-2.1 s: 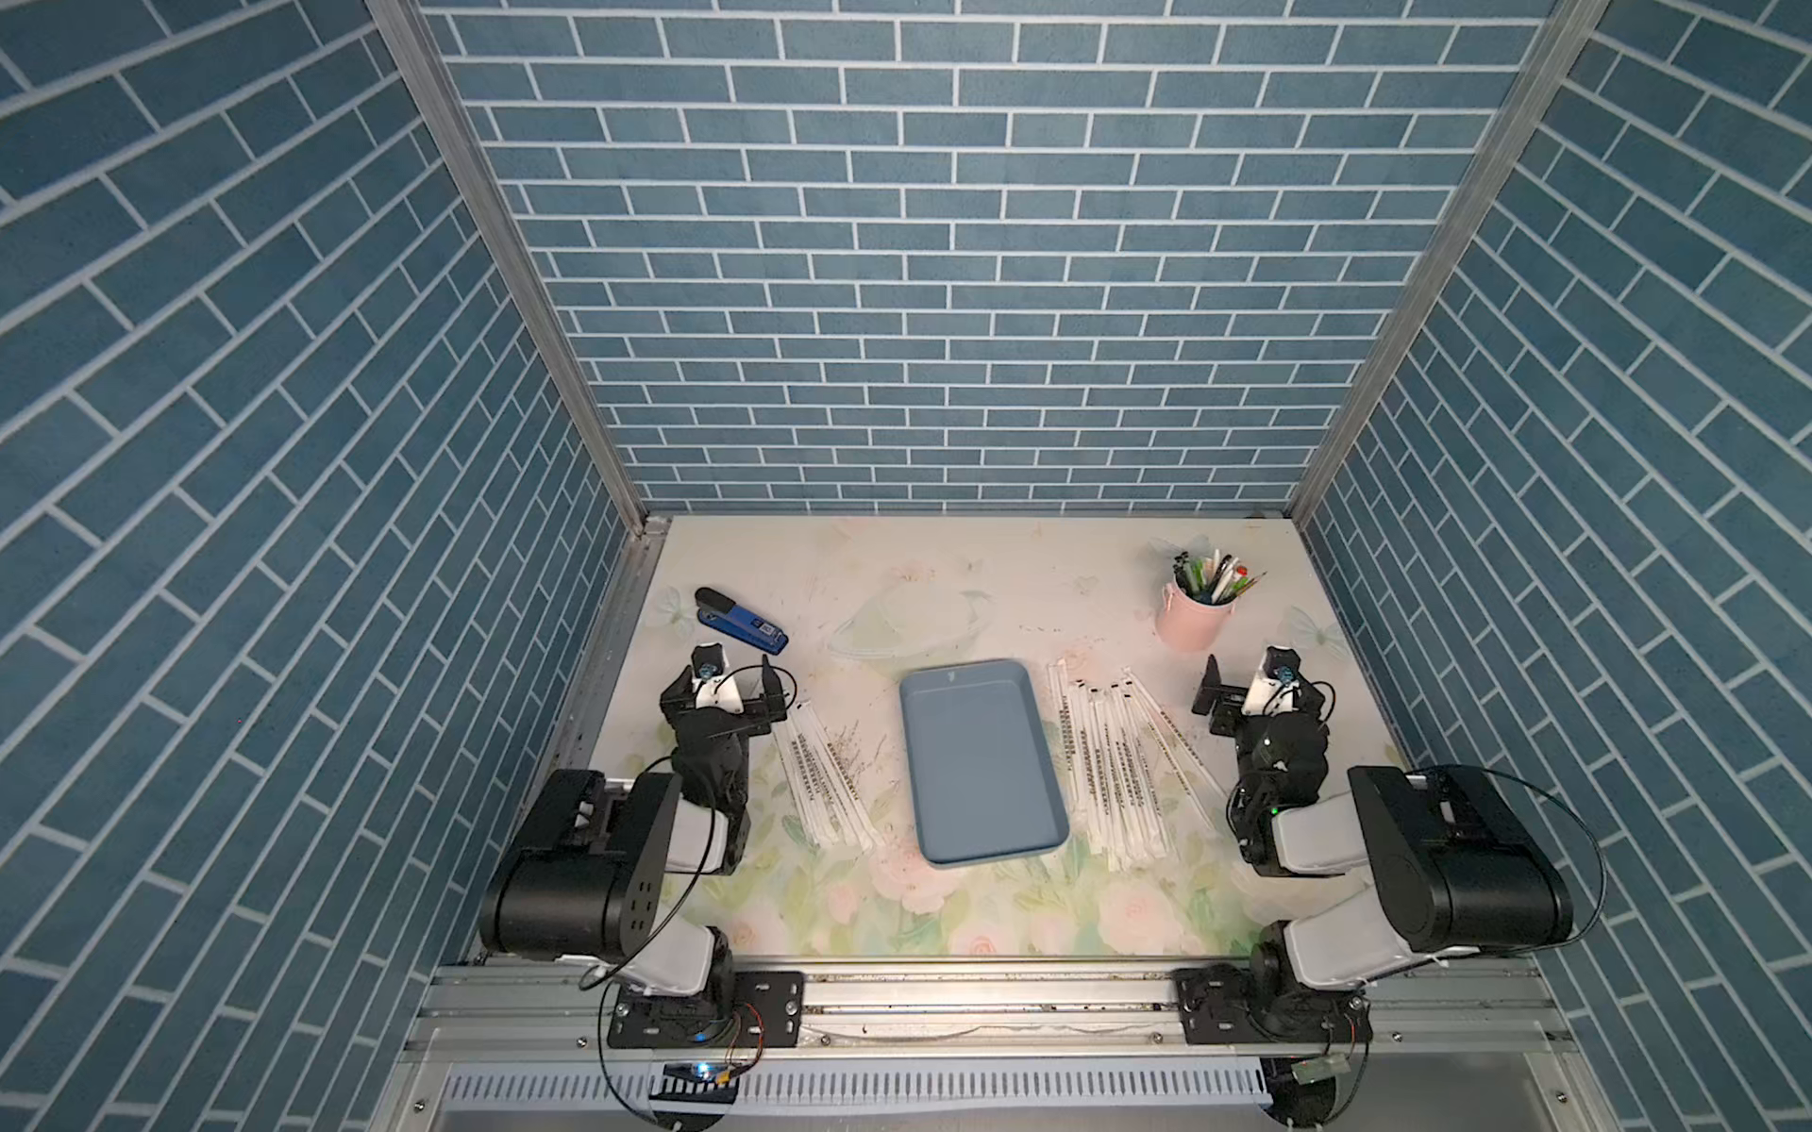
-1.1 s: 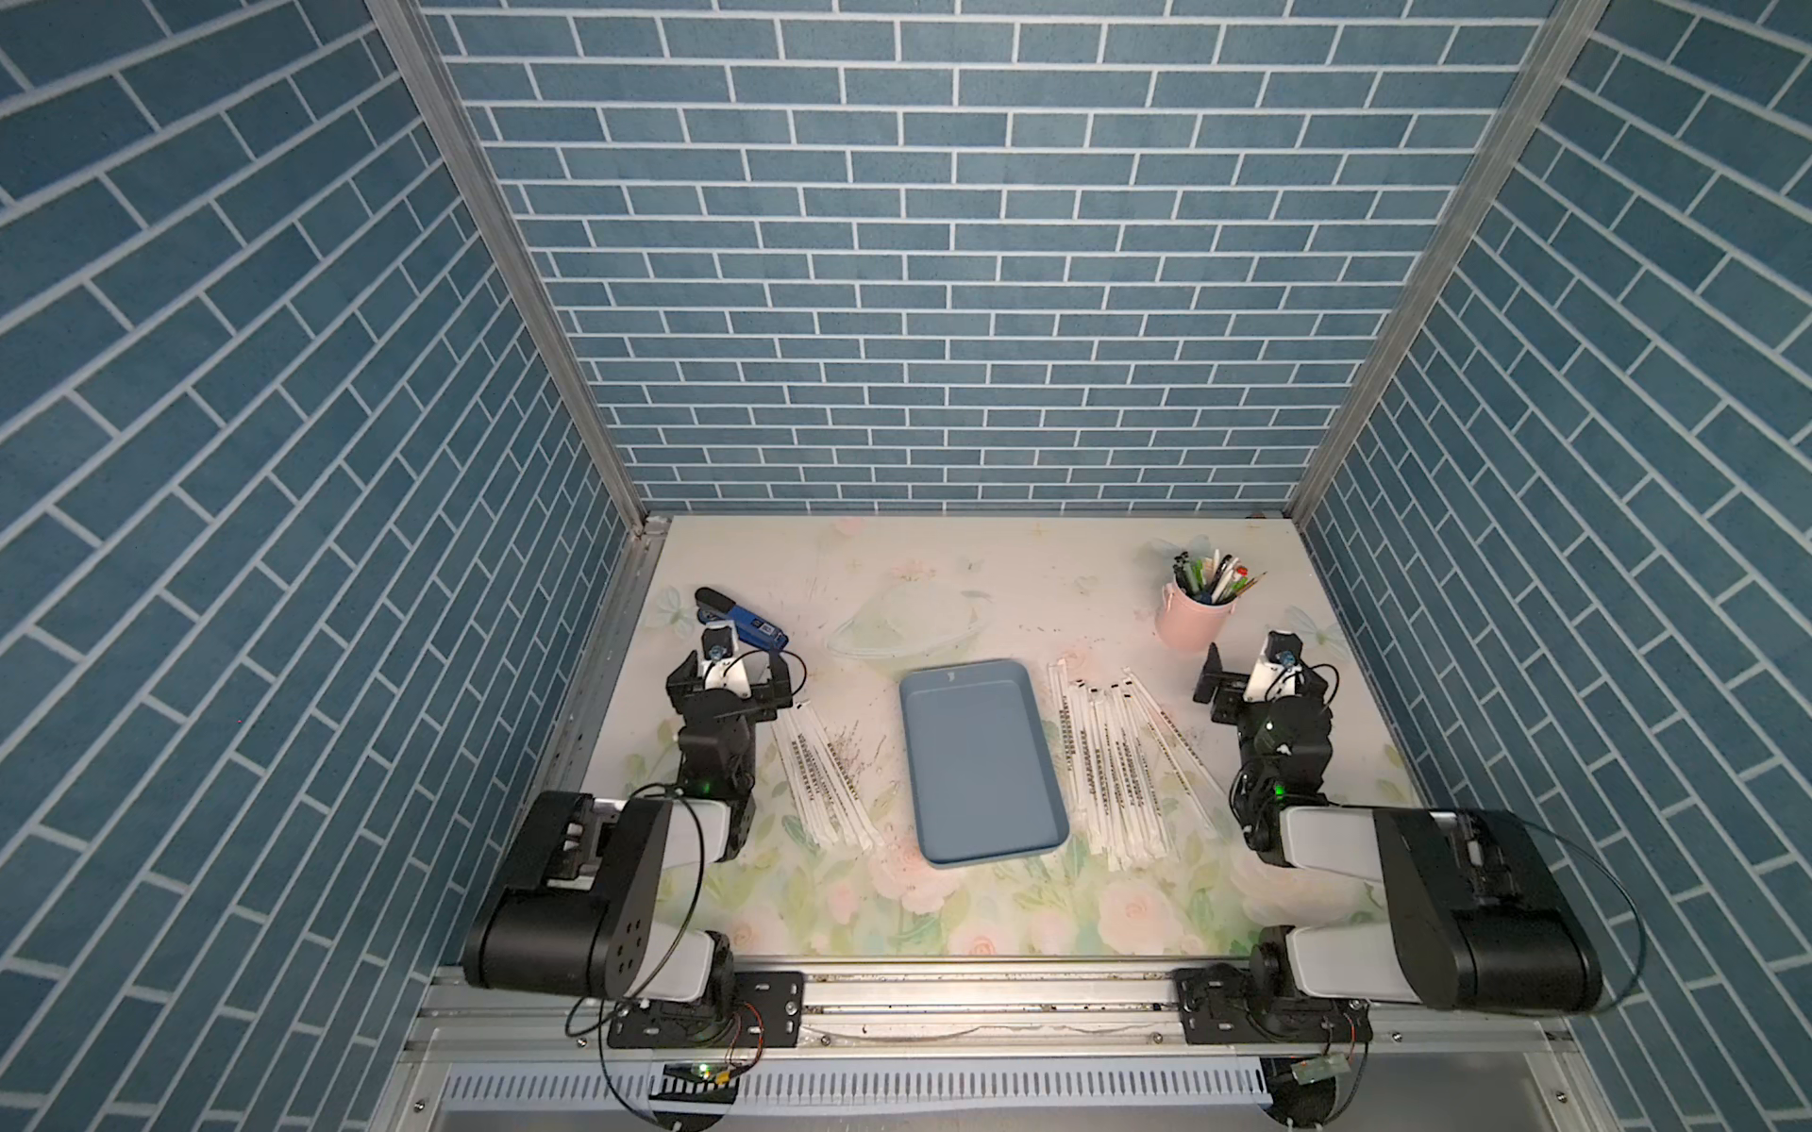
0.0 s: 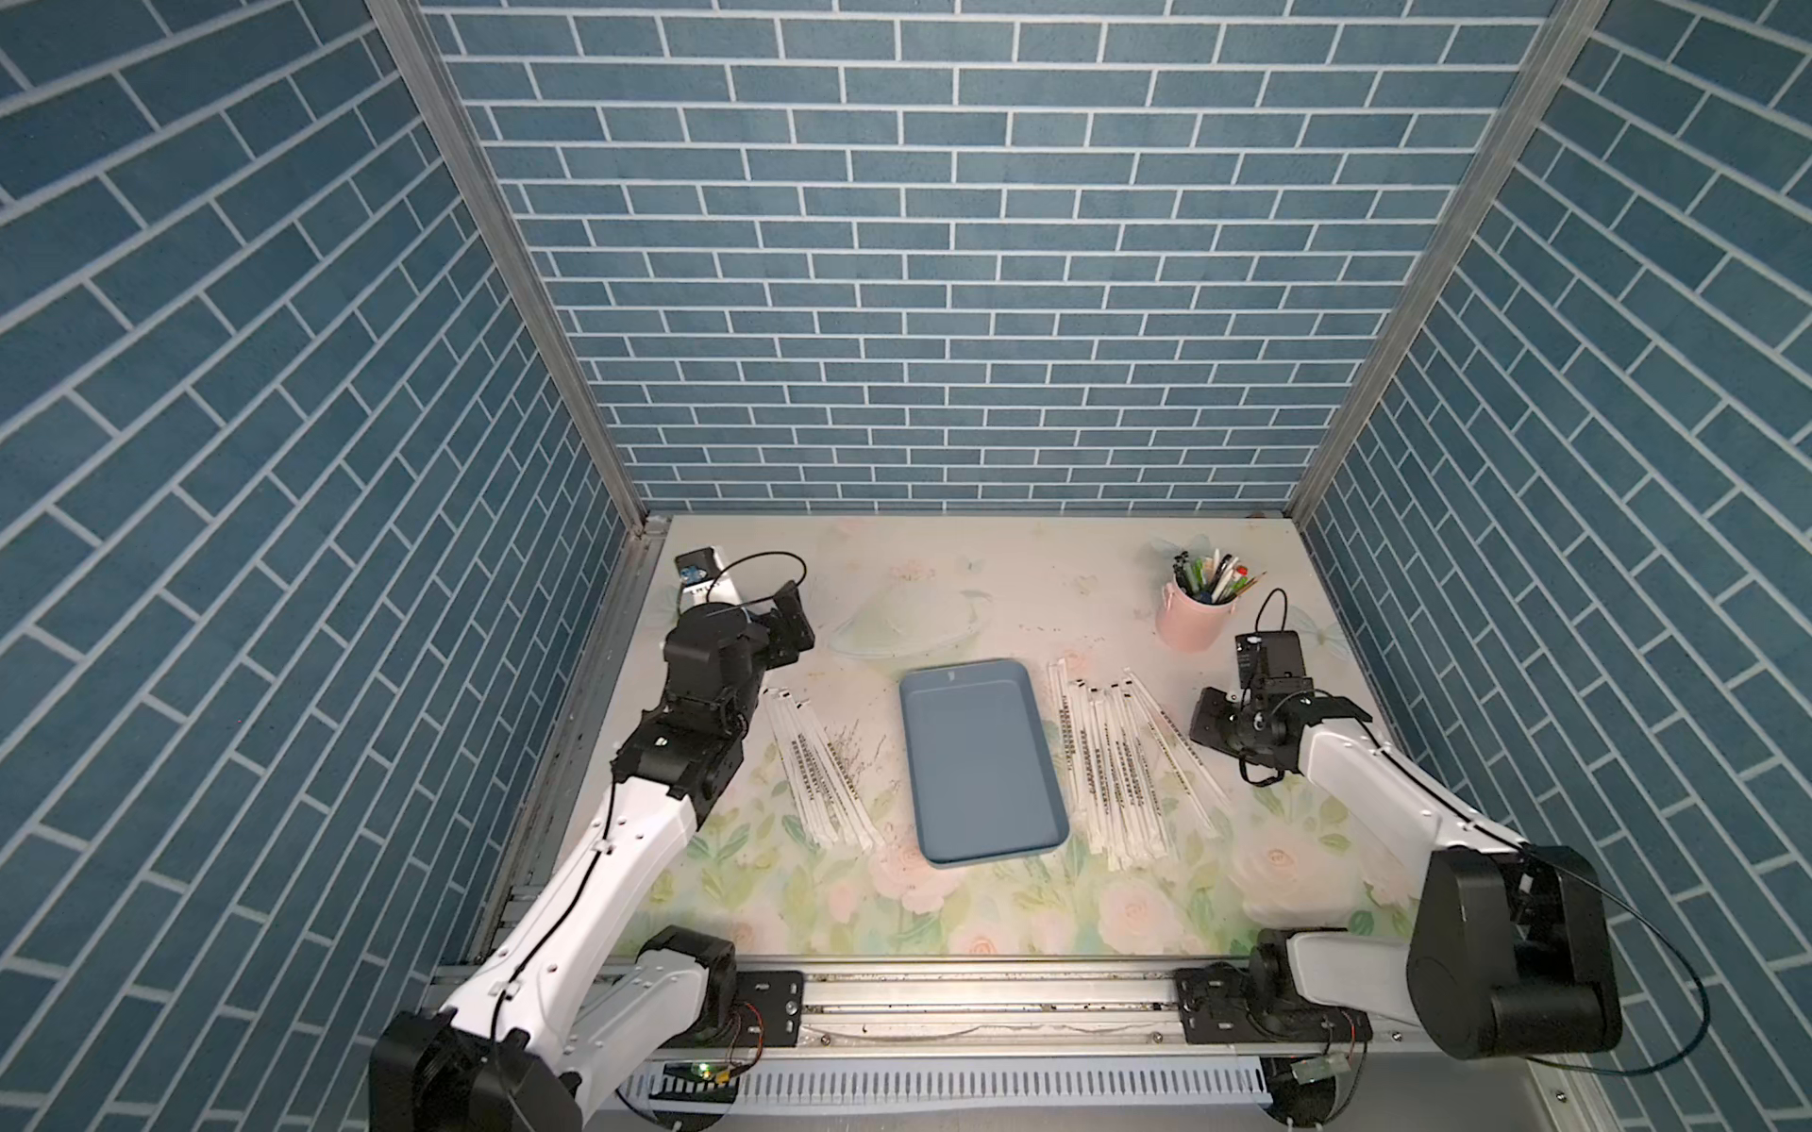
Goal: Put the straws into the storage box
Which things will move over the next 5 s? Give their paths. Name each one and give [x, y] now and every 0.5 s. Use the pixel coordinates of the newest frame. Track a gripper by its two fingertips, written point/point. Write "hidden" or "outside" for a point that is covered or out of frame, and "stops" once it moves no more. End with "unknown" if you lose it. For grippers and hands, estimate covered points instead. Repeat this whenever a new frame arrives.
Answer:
white paper-wrapped straw: [1181, 741] [1181, 741] [1181, 741] [1140, 748] [1053, 735] [965, 722] [941, 753] [924, 773] stops
robot's left gripper: [731, 604]/[796, 587] [854, 665]/[910, 658] [867, 666]/[921, 660] [863, 672]/[916, 664] [849, 679]/[898, 667] [763, 700]/[815, 674] [762, 717]/[812, 689] [773, 719]/[815, 695] [785, 724]/[822, 703] [801, 728]/[828, 713] [822, 747]/[842, 737]
robot's right gripper: [1195, 722]/[1221, 732] [1187, 742]/[1214, 750] [1188, 750]/[1200, 753] [1187, 750]/[1189, 751] [1161, 724]/[1162, 724] [971, 738]/[971, 738] [938, 788]/[939, 788] [922, 791]/[923, 791] [922, 794]/[929, 796] [925, 773]/[946, 776] [945, 728]/[966, 728]

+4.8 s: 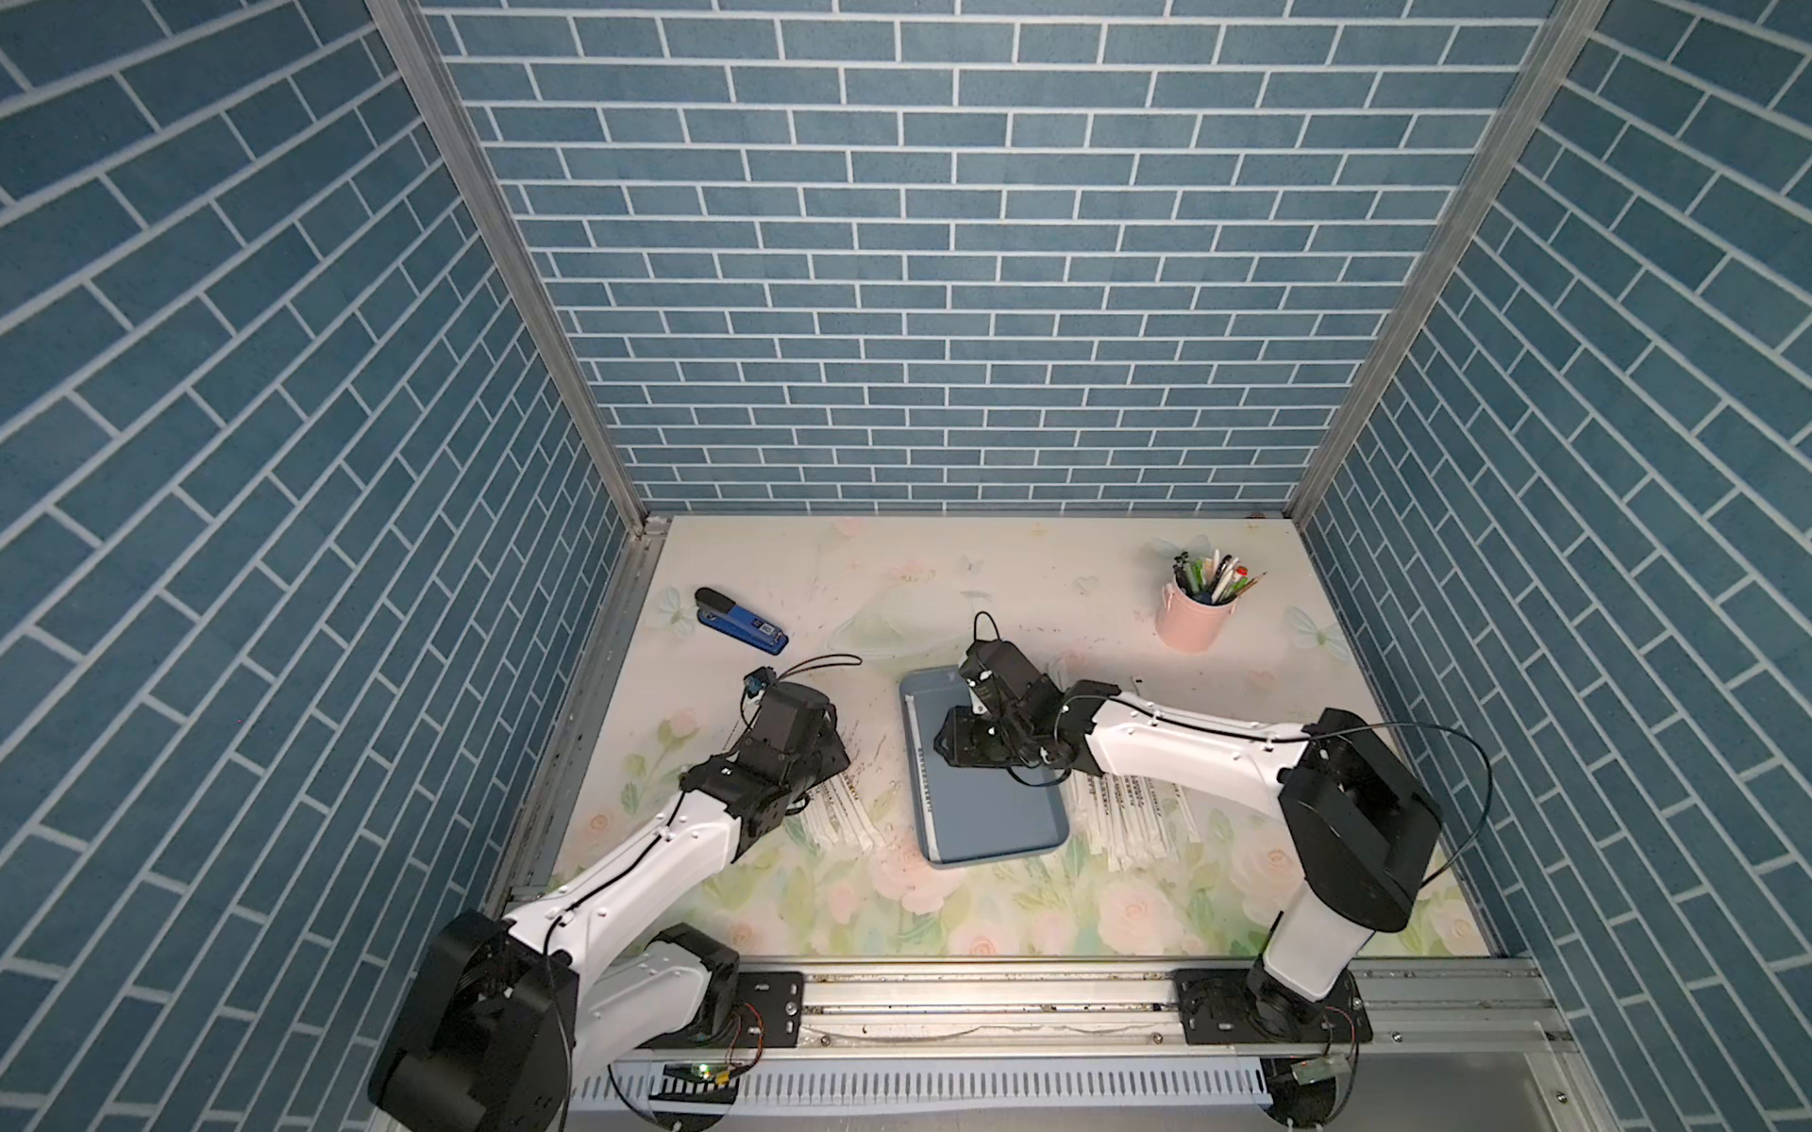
printed paper-wrapped straw: [844, 773] [844, 773] [844, 773] [845, 773] [847, 773] [850, 773] [856, 771] [867, 762] [916, 767] [943, 772] [931, 776]
robot's left gripper: [813, 750]/[838, 736] [832, 744]/[853, 734] [834, 755]/[856, 744] [834, 758]/[856, 748] [835, 765]/[856, 756] [846, 762]/[856, 758] [856, 756]/[858, 756] [858, 741]/[858, 740] [961, 739]/[963, 739] [943, 760]/[945, 760] [934, 763]/[935, 763]
robot's right gripper: [935, 744]/[957, 746] [962, 730]/[984, 730] [974, 732]/[995, 732] [973, 731]/[994, 731] [974, 732]/[994, 732] [974, 732]/[994, 731] [973, 726]/[994, 726] [977, 725]/[997, 725] [1030, 686]/[1051, 689] [1036, 697]/[1058, 700] [1038, 707]/[1059, 709]

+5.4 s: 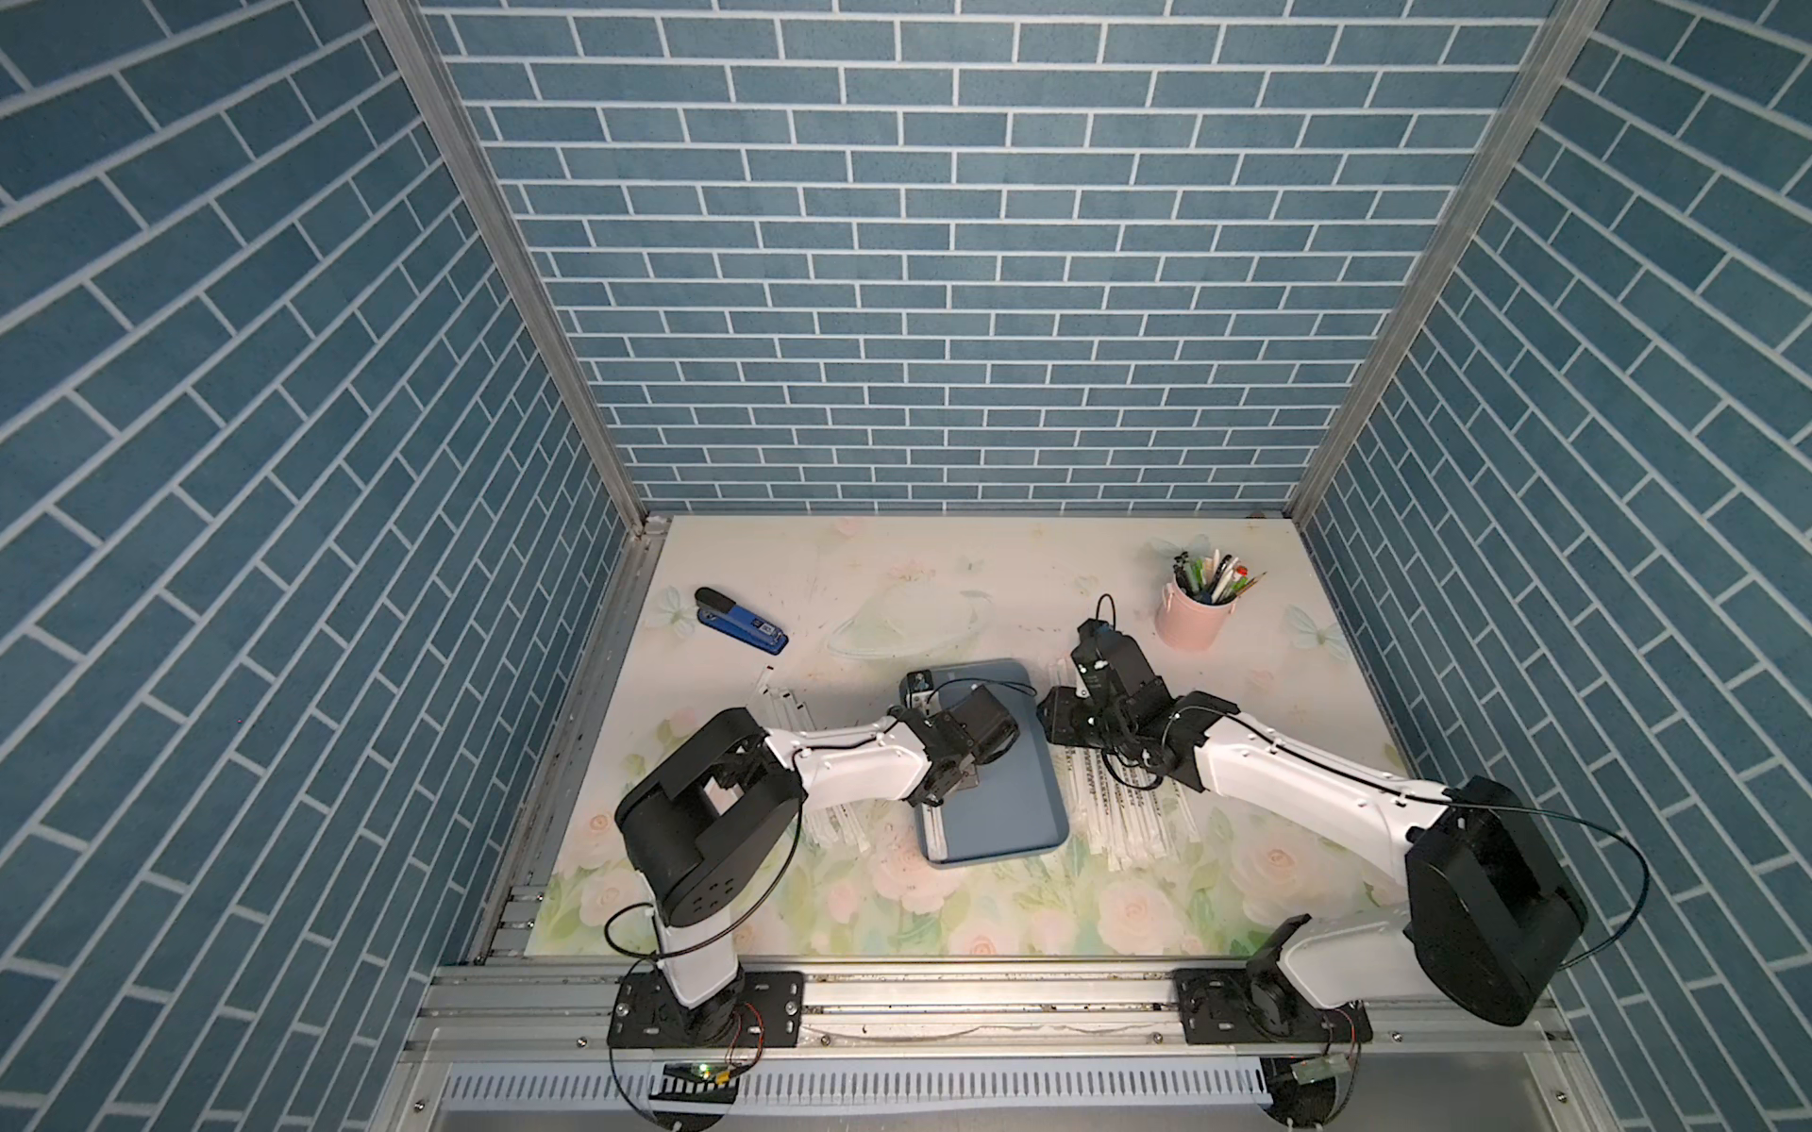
white paper-wrapped straw: [1169, 756] [1169, 756] [1169, 756] [1166, 756] [1168, 753] [1084, 740] [977, 749] [947, 772] [940, 773] [937, 773] [956, 775]
robot's left gripper: [930, 764]/[933, 763] [922, 759]/[937, 757] [887, 678]/[950, 668] [835, 697]/[896, 687] [846, 703]/[905, 694] [830, 703]/[884, 688] [807, 713]/[860, 694] [807, 723]/[859, 703] [810, 723]/[859, 704] [813, 725]/[859, 707] [727, 740]/[757, 719]
robot's right gripper: [1038, 710]/[1059, 713] [1044, 711]/[1065, 713] [1148, 733]/[1174, 735] [1156, 762]/[1178, 763] [1168, 758]/[1171, 758] [1095, 717]/[1096, 716] [960, 758]/[961, 758] [945, 775]/[946, 775] [935, 778]/[940, 778] [930, 774]/[942, 774] [953, 708]/[979, 708]

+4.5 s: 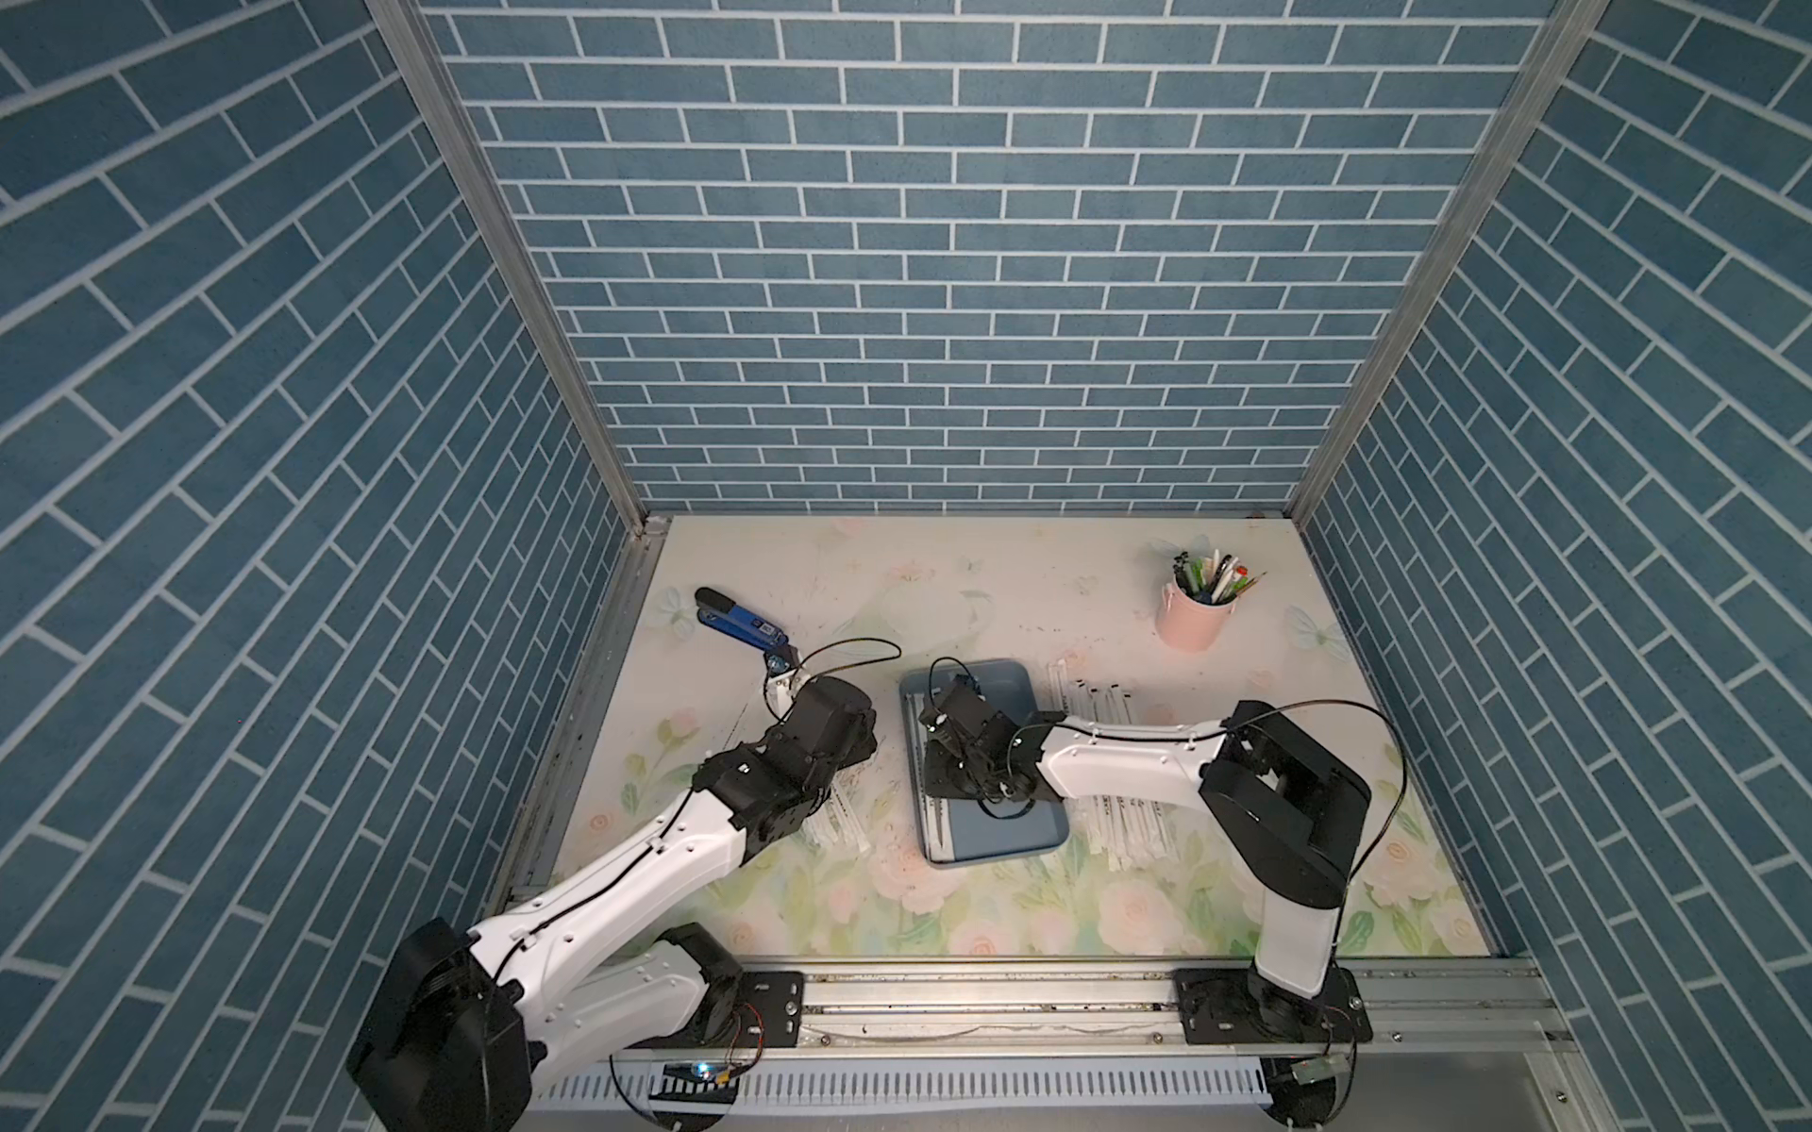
robot's left gripper: [812, 726]/[857, 708] [726, 740]/[755, 720] [789, 736]/[820, 722] [818, 740]/[850, 727] [819, 737]/[851, 724] [820, 736]/[852, 722] [820, 735]/[852, 722] [811, 753]/[838, 741] [820, 767]/[840, 759] stops
robot's right gripper: [930, 773]/[943, 774] [956, 704]/[981, 705] [951, 742]/[977, 741] [953, 756]/[971, 756] [952, 759]/[958, 759] [940, 767]/[946, 766] [928, 768]/[938, 767] [930, 735]/[952, 735] [956, 725]/[977, 725] stops

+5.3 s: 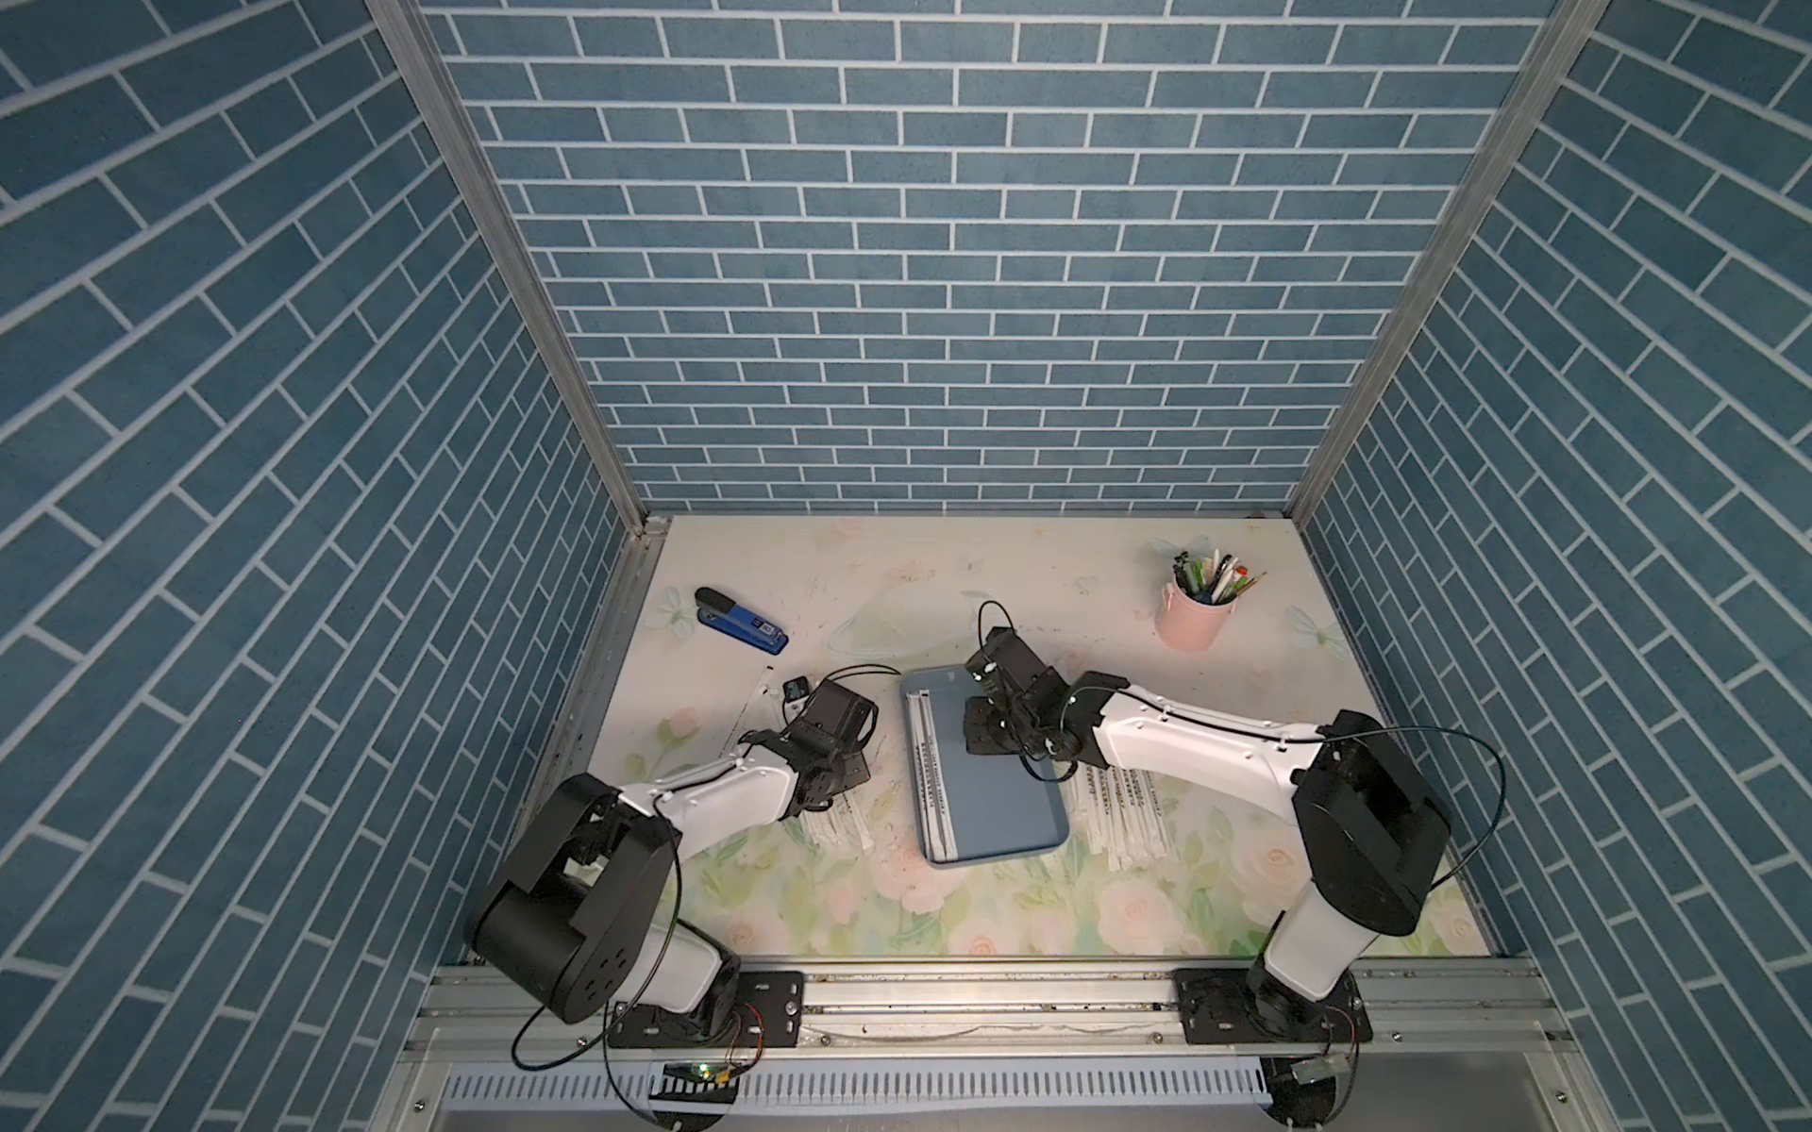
printed paper-wrapped straw: [838, 775] [884, 767] [930, 759] [951, 765] stops
robot's left gripper: [832, 769]/[841, 765] [843, 761]/[844, 760] [896, 720]/[897, 719] [953, 757]/[955, 757] [949, 760]/[951, 759] [947, 761]/[949, 760] [942, 758]/[953, 757] [898, 696]/[934, 687] [809, 721]/[848, 706] stops
robot's right gripper: [965, 726]/[986, 726] [973, 723]/[993, 724] [991, 709]/[1011, 710] [1023, 697]/[1043, 699] [1023, 698]/[1043, 700] [1023, 699]/[1041, 701] [1022, 700]/[1040, 702] [996, 716]/[1005, 716] [958, 728]/[965, 728] [942, 736]/[948, 736] [936, 737]/[941, 736]

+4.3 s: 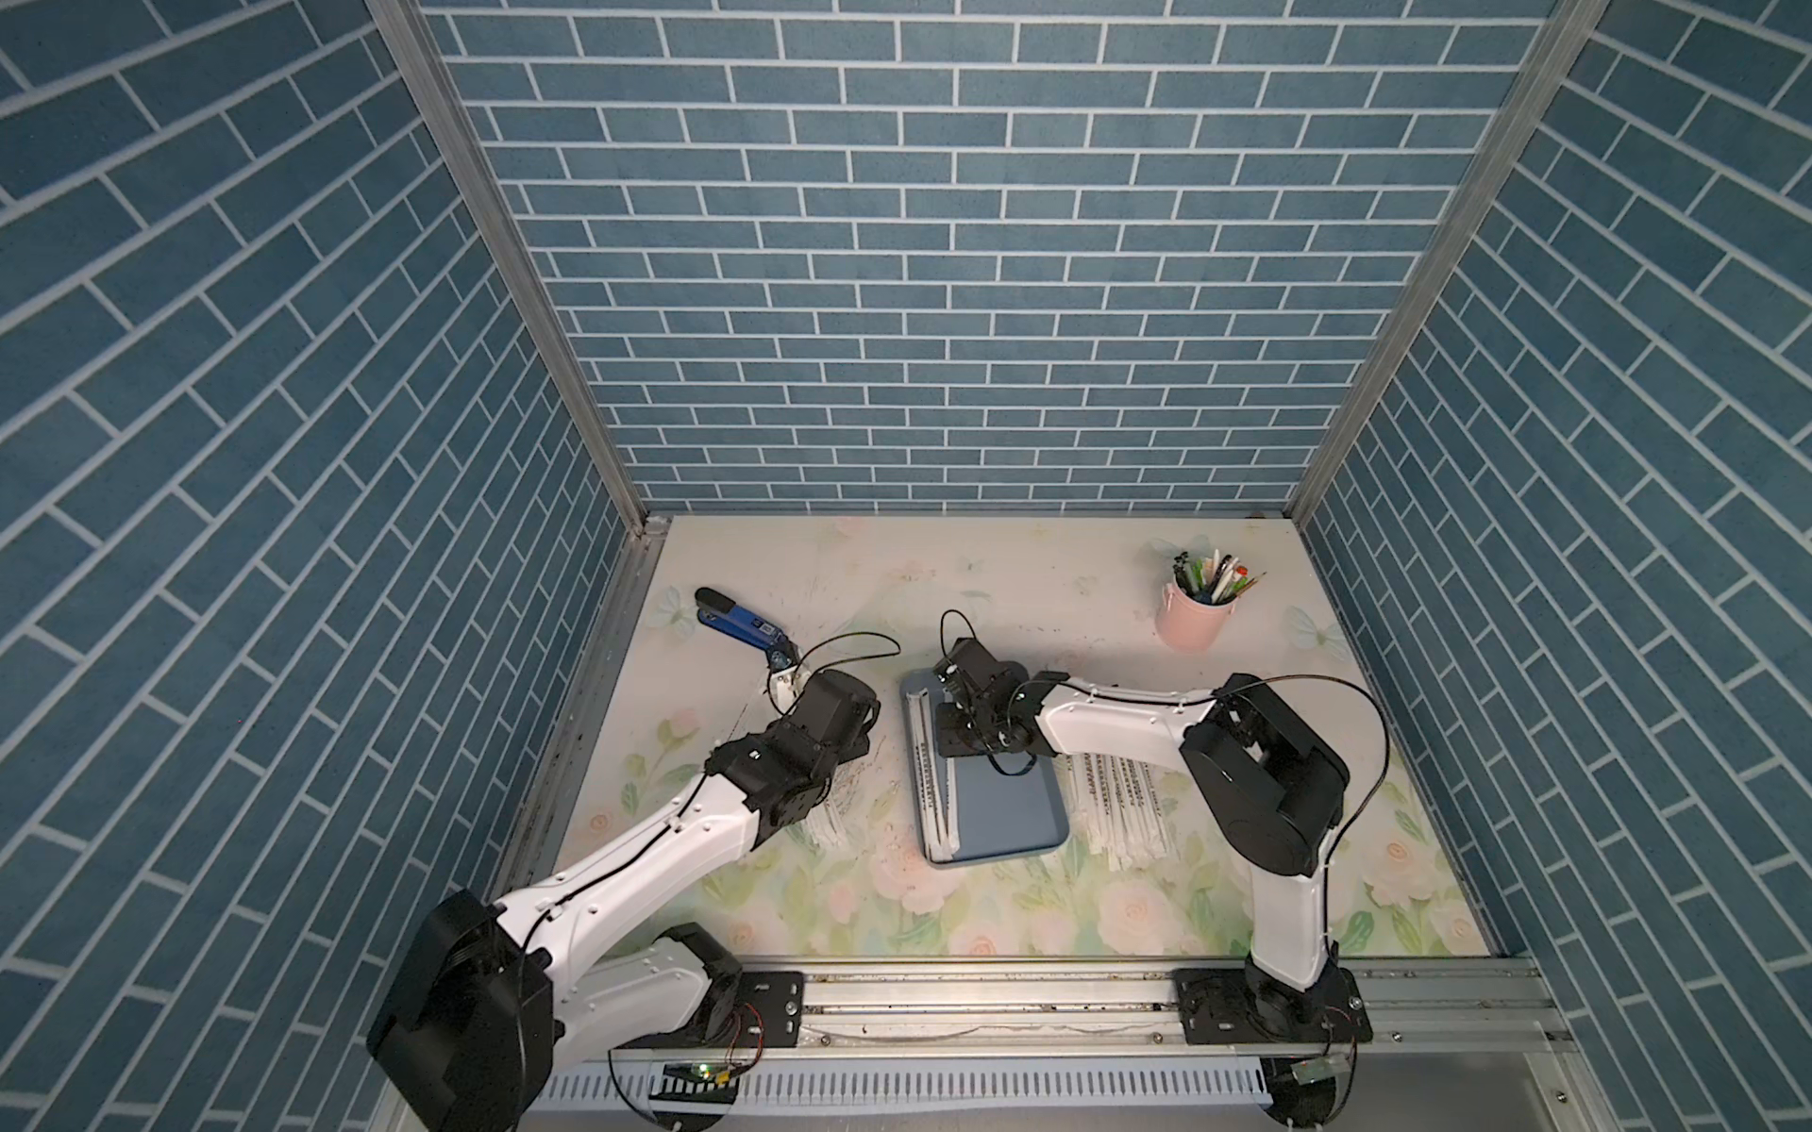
white paper-wrapped straw: [1144, 767] [1144, 767] [1144, 767] [1144, 767] [1144, 767] [1144, 767] [1144, 767] [1144, 767] [1139, 743] [1009, 764] [961, 772]
robot's left gripper: [809, 724]/[848, 709] [812, 724]/[852, 710] [815, 724]/[854, 710] [824, 726]/[862, 713] [823, 726]/[864, 711] [927, 720]/[984, 721] [960, 728]/[1017, 732] [960, 728]/[1017, 732] [942, 715]/[998, 715] [831, 720]/[885, 705] [811, 739]/[866, 722]
robot's right gripper: [944, 735]/[950, 734] [940, 737]/[946, 737] [933, 737]/[940, 737] [946, 756]/[951, 756] [958, 752]/[965, 752] [1136, 764]/[1155, 764] [1152, 777]/[1166, 777] [1148, 777]/[1157, 777] [1151, 754]/[1152, 754] [989, 757]/[990, 757] [956, 777]/[958, 777]

